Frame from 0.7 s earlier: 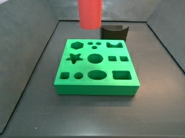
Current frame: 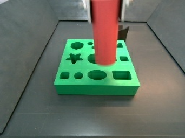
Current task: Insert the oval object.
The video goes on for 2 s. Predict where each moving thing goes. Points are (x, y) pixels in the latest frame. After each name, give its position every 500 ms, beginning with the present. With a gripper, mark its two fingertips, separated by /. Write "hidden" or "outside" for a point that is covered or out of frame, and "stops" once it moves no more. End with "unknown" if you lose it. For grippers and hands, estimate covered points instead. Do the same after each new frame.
red oval peg: (106, 32) (101, 40) (96, 49) (99, 56) (101, 63)
robot gripper: (90, 23)/(122, 21) (86, 34)/(116, 33) (81, 45)/(110, 44) (85, 53)/(112, 53) (89, 61)/(114, 62)

